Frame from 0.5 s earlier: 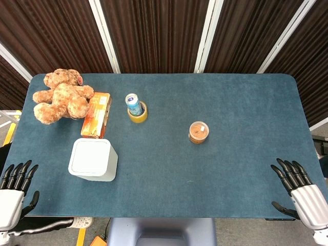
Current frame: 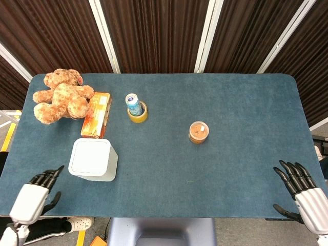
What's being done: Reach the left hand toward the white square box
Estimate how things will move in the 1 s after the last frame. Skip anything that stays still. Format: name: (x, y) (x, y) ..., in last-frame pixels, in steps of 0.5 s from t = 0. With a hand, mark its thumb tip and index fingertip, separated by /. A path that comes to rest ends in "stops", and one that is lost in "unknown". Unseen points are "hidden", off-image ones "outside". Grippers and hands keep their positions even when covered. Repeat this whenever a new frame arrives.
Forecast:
left hand: (59, 193)/(63, 167) (83, 189)/(91, 165) (80, 187)/(86, 162)

